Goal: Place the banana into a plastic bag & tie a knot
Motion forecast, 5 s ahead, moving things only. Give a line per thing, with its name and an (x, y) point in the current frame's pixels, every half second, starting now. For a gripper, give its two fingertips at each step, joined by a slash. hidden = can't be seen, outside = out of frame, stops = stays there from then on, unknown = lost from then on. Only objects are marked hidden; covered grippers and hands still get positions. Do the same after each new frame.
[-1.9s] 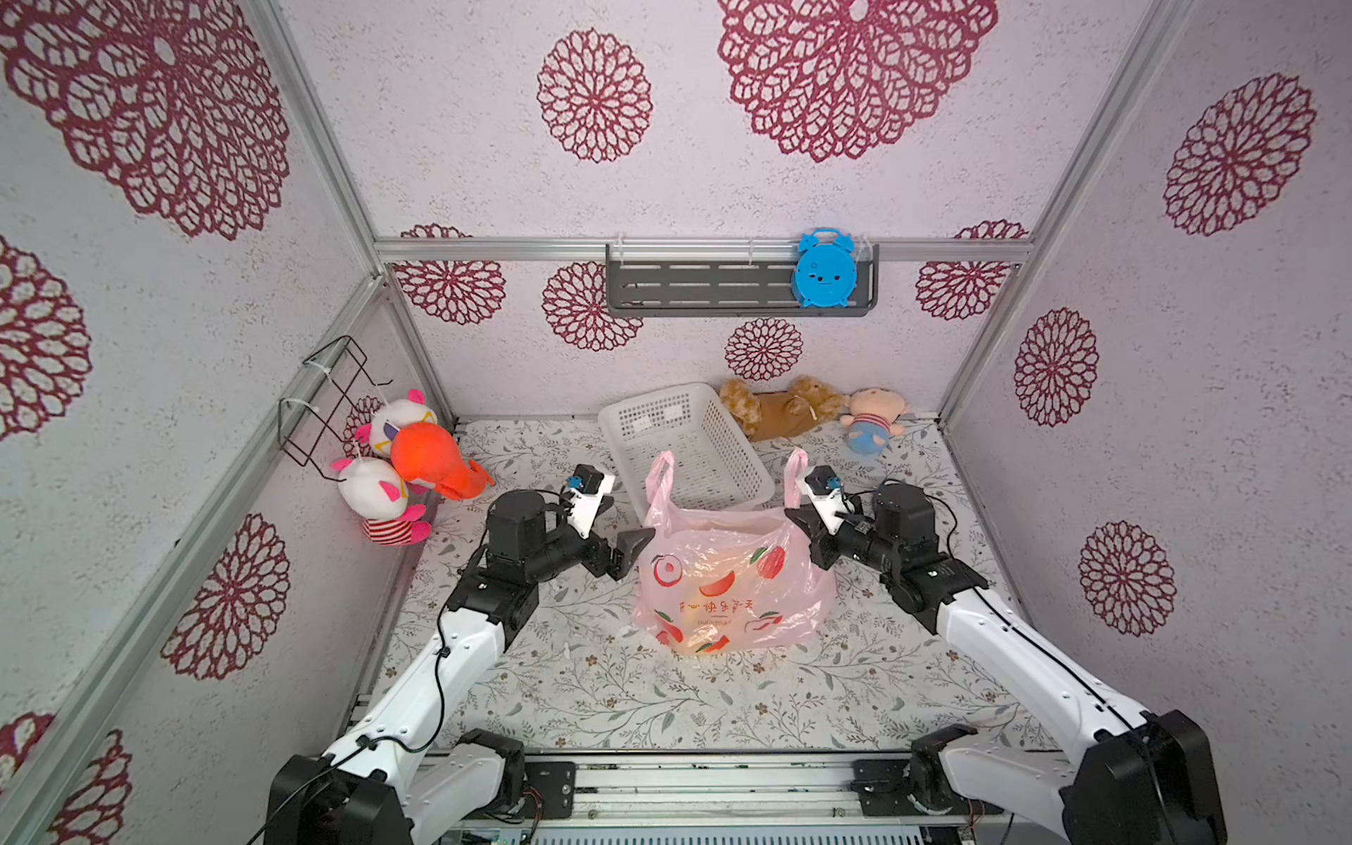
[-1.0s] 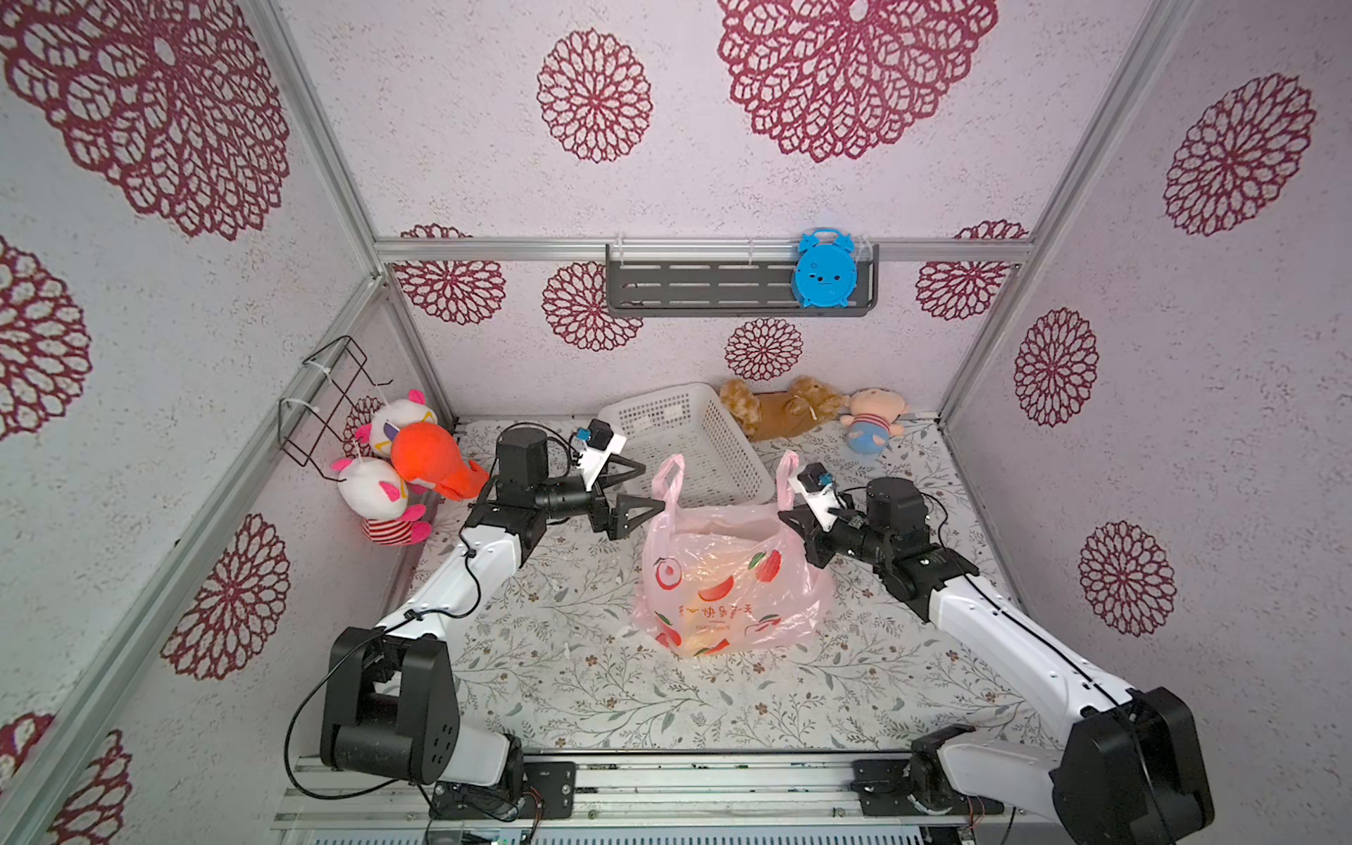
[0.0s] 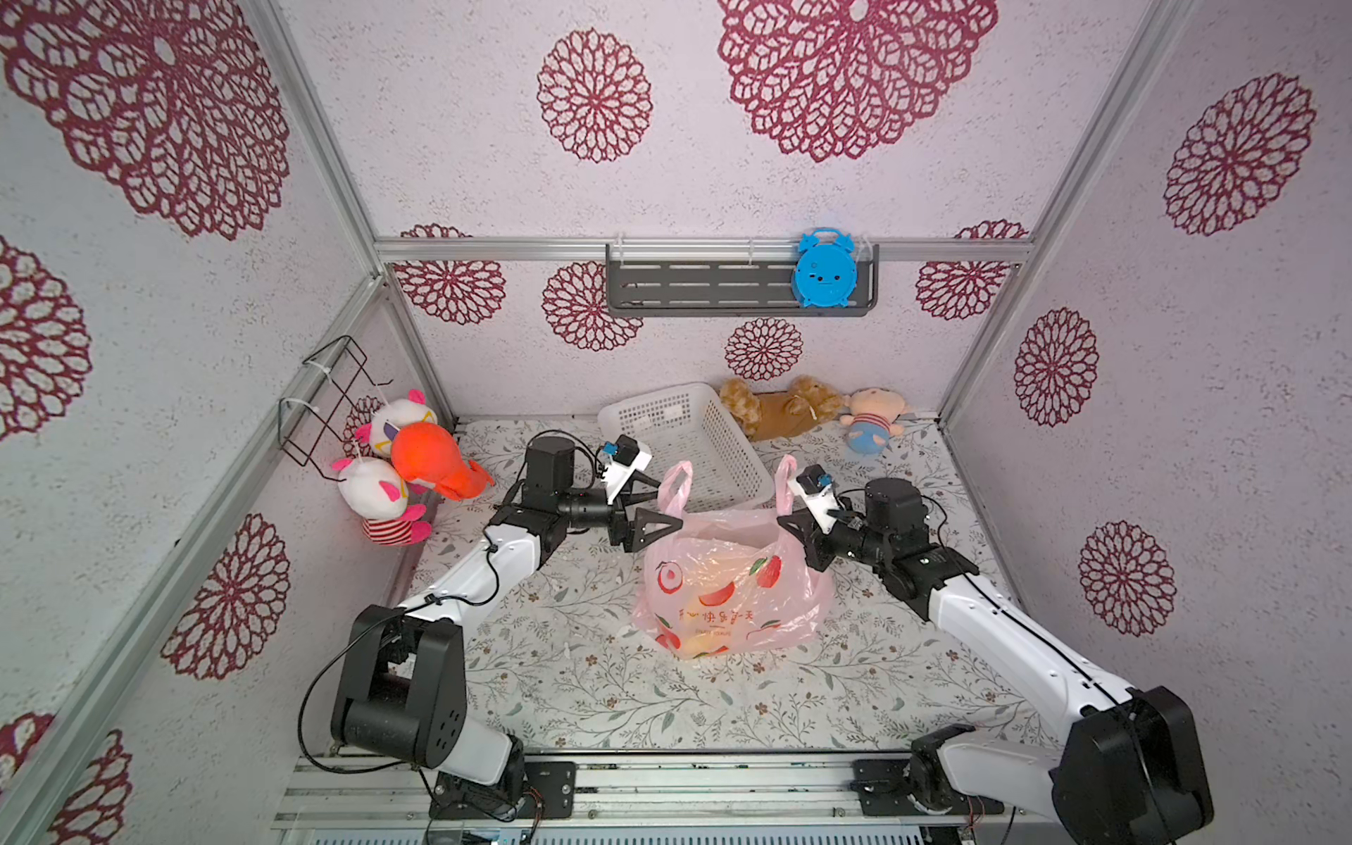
pink plastic bag: (731, 572) (730, 556) (728, 537) (730, 529) (741, 556) (698, 571) (706, 598) stops
robot's left gripper: (669, 492)/(681, 524) (696, 499)/(697, 501) (674, 438)/(676, 439) (617, 403)/(619, 403) (668, 482)/(670, 482) (682, 497)/(683, 498) (696, 564)/(696, 565) (691, 578)/(706, 589) (693, 553)/(711, 569) (697, 556)/(714, 570) (709, 562)/(710, 562)
robot's right gripper: (779, 520)/(780, 519) (779, 519)/(780, 517) (797, 452)/(799, 450) (728, 520)/(729, 519) (778, 491)/(779, 490) (776, 524)/(777, 523) (730, 576)/(731, 574) (723, 588)/(723, 586) (710, 591)/(710, 589) (706, 588)/(707, 586) (706, 587)/(708, 574)

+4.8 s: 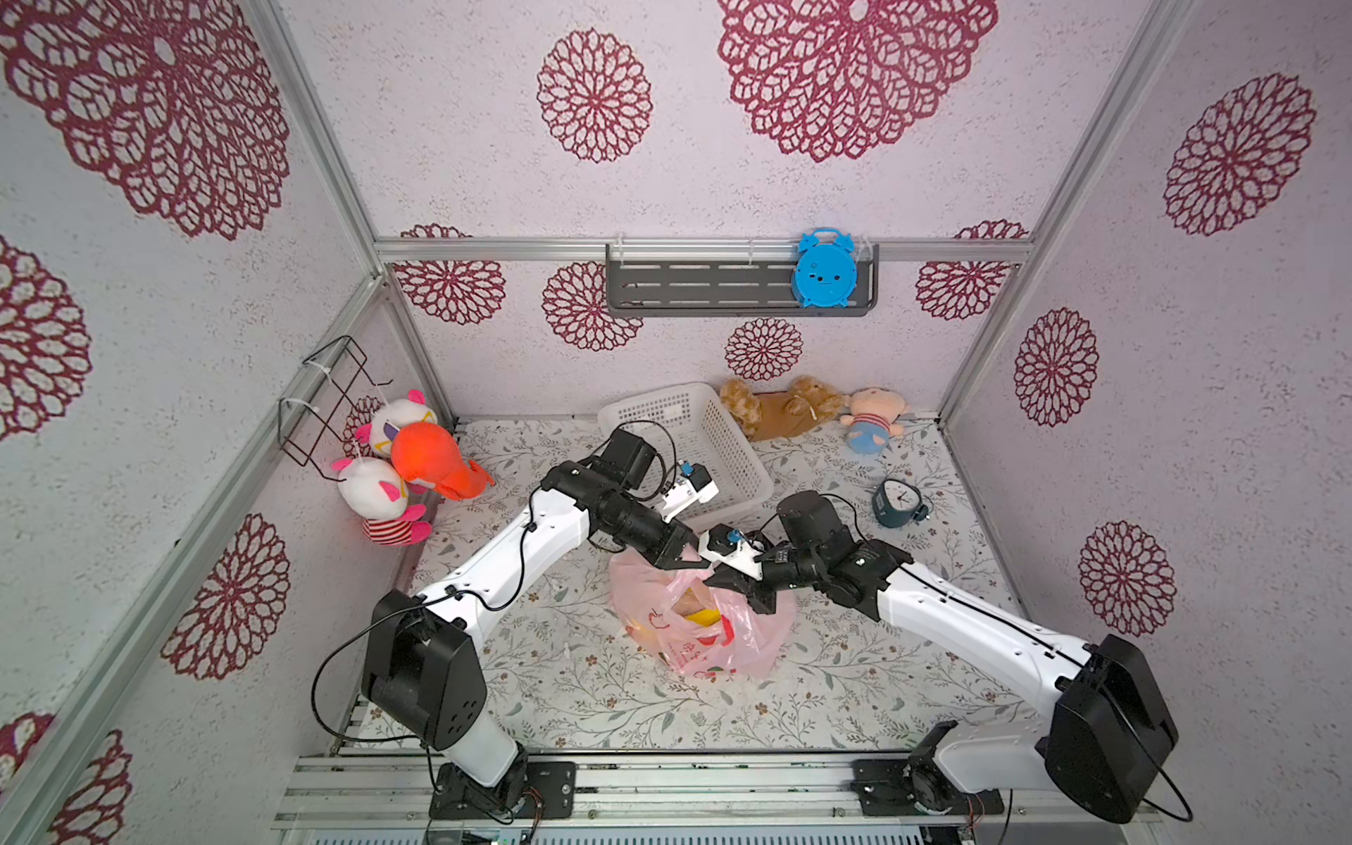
robot's right gripper: (704, 584)/(705, 582) (726, 554)/(737, 533) (710, 529)/(712, 523) (716, 523)/(717, 523) (731, 527)/(731, 527) (741, 525)/(741, 524) (758, 516)/(763, 509) (743, 497)/(751, 499) (703, 517)/(706, 517) (705, 536)/(707, 533) (708, 555)/(712, 548)

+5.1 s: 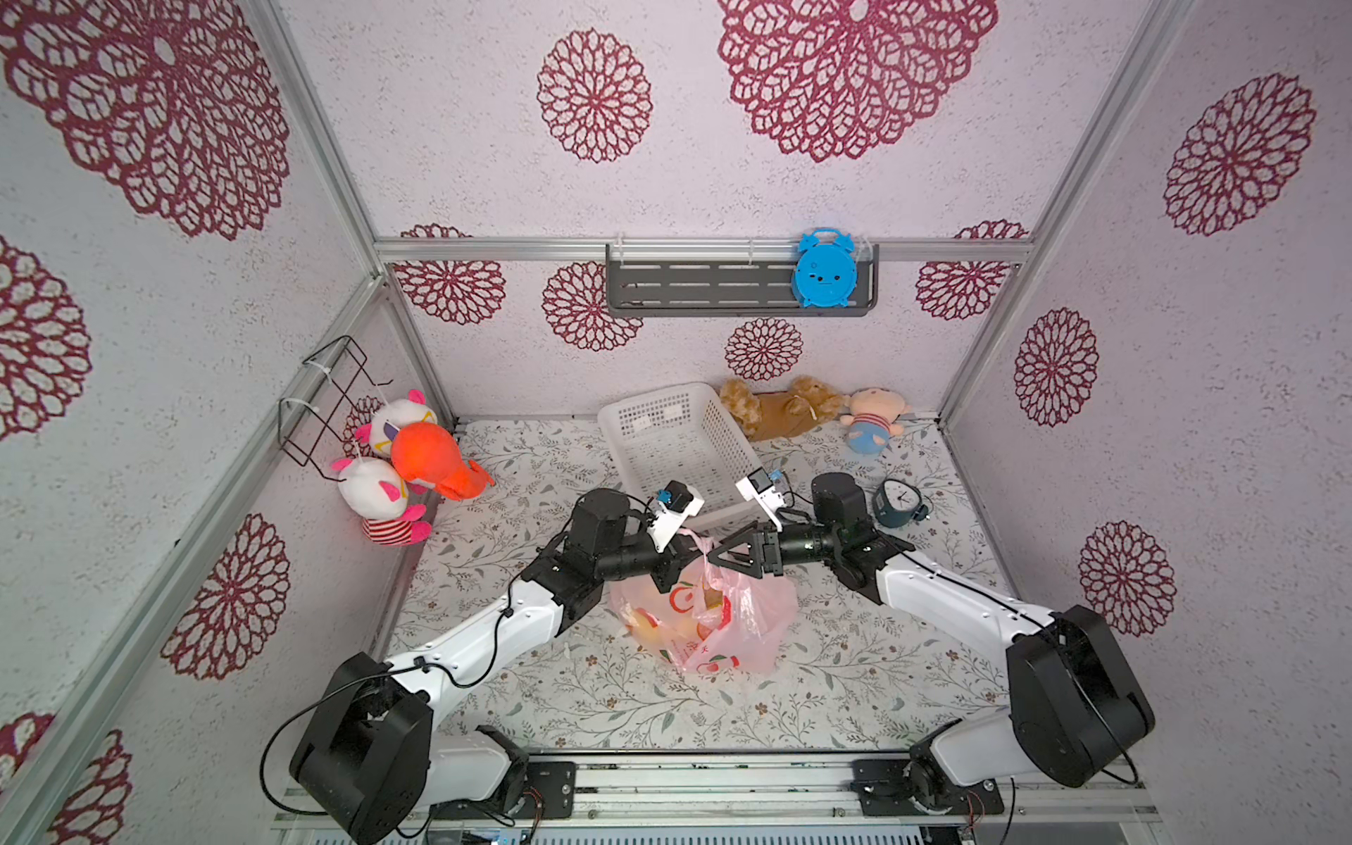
robot's left gripper: (711, 542)/(712, 543) (710, 541)/(711, 542) (710, 541)/(711, 543) (711, 543)/(712, 545) (681, 520)/(702, 542) (666, 495)/(689, 505) (707, 540)/(719, 550) (697, 540)/(708, 551) (694, 541)/(705, 552) (697, 539)/(706, 551) (663, 549)/(679, 565)
robot's right gripper: (708, 559)/(712, 551) (705, 574)/(713, 556) (705, 573)/(714, 558) (705, 568)/(709, 561) (709, 560)/(710, 559) (706, 561)/(706, 560) (711, 557)/(712, 556) (705, 544)/(706, 542) (706, 547)/(707, 545) (701, 529)/(702, 528) (708, 544)/(708, 543)

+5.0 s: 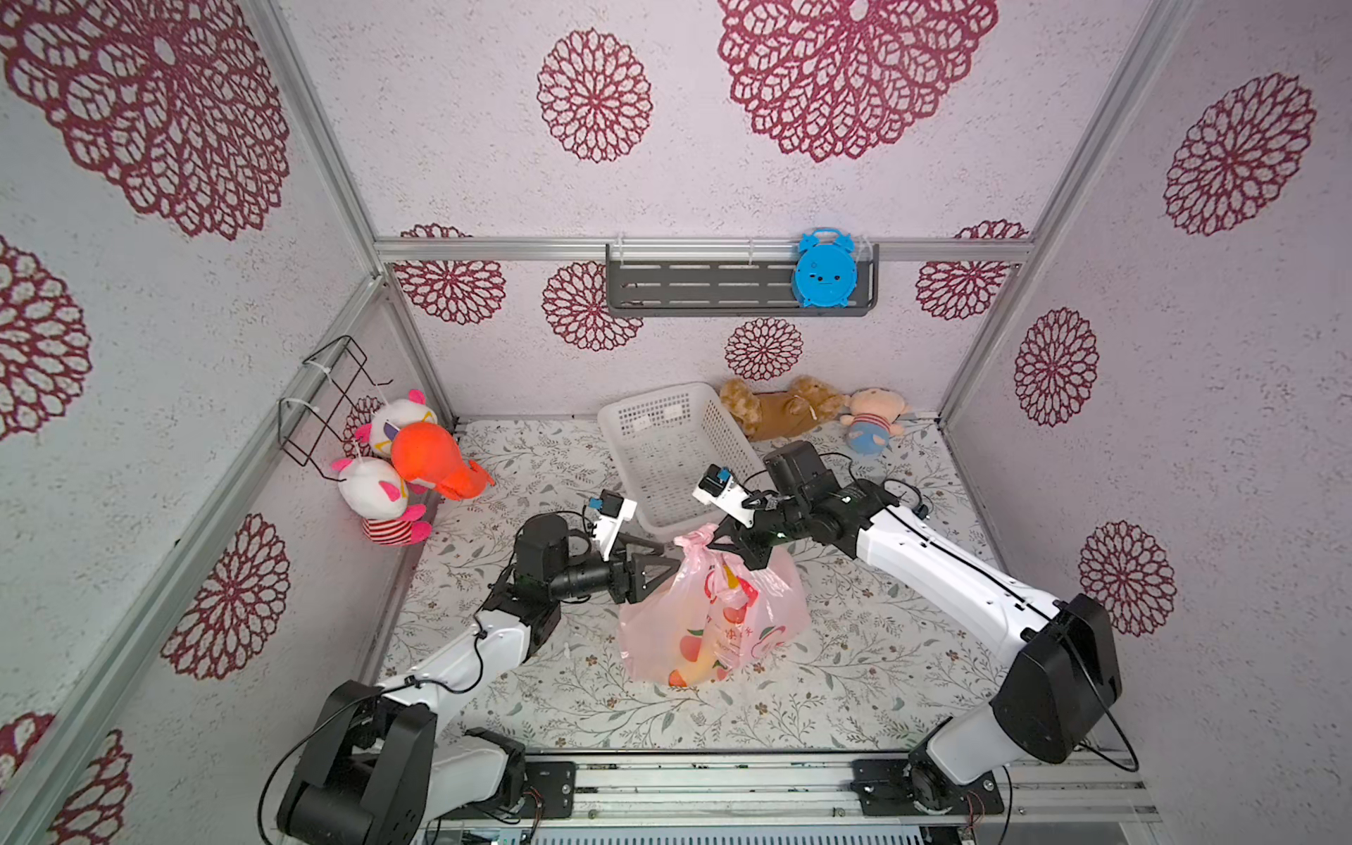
pink plastic bag: (712, 611) (712, 609) (710, 607) (706, 605) (706, 599) stops
robot's left gripper: (663, 549)/(679, 565) (662, 546)/(687, 575) (696, 549)/(704, 555) (689, 554)/(690, 555) (698, 564)/(702, 568) (716, 549)/(731, 561) (657, 541)/(699, 562) (649, 522)/(683, 534) (683, 518)/(704, 527) (699, 514)/(700, 514) (694, 517)/(695, 518)
robot's right gripper: (708, 544)/(708, 543) (707, 540)/(708, 539) (705, 538)/(705, 537) (704, 538)/(705, 537) (688, 523)/(689, 522) (690, 494)/(690, 493) (704, 505)/(704, 504) (702, 507)/(702, 506) (700, 509)/(700, 508) stops

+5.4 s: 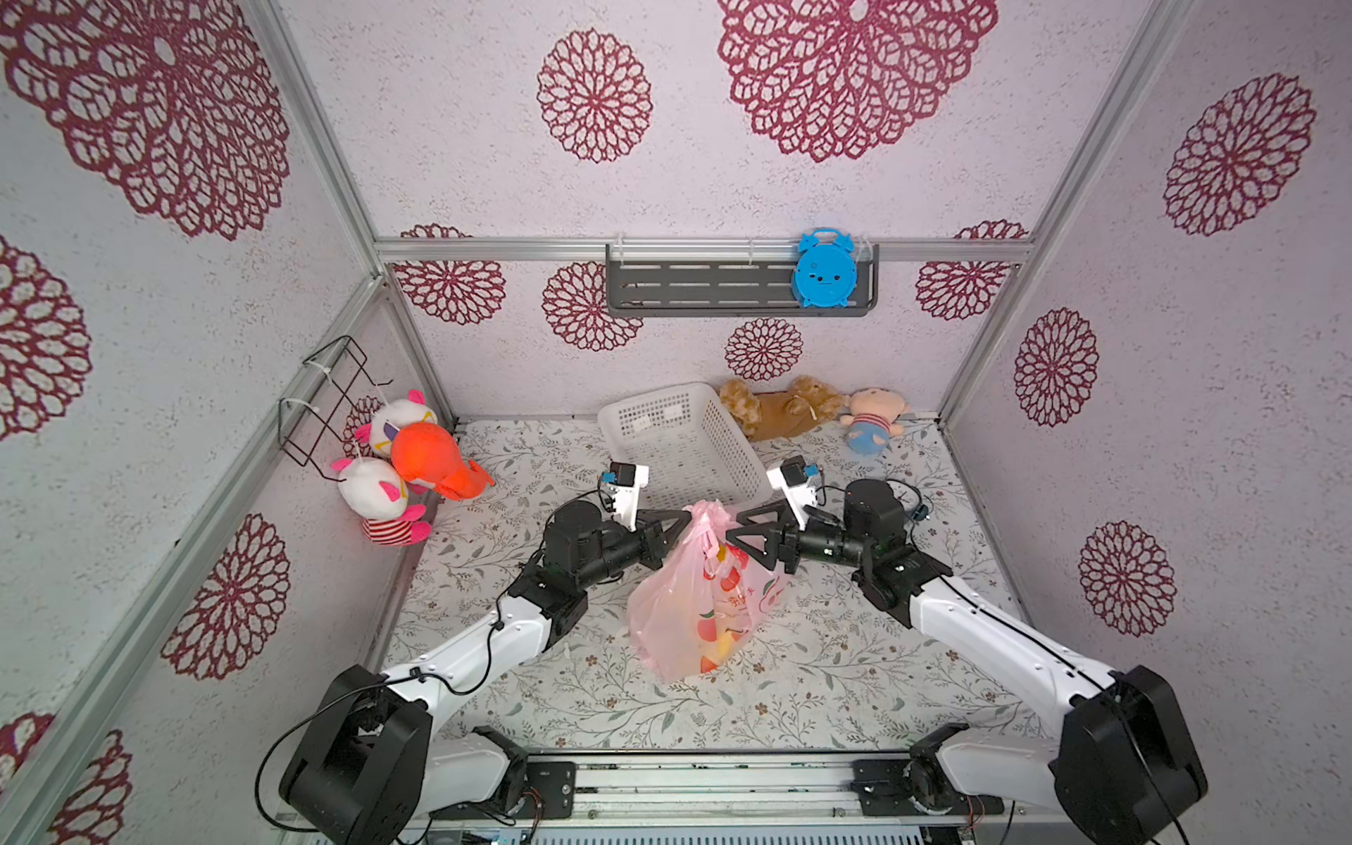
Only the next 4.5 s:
robot's left gripper: (687, 515)/(688, 515) (680, 514)/(681, 515) (679, 514)/(680, 515) (639, 490)/(640, 490) (601, 537)/(603, 537) (597, 511)/(598, 511) (577, 529)/(604, 519) (481, 525)/(537, 502) (472, 554)/(526, 538) (466, 529)/(519, 516)
robot's right gripper: (727, 534)/(738, 518) (710, 566)/(721, 548) (699, 546)/(706, 537) (738, 534)/(739, 533) (805, 581)/(807, 581) (808, 544)/(810, 544) (804, 553)/(825, 553) (862, 523)/(920, 529) (903, 555)/(959, 574) (882, 542)/(936, 554)

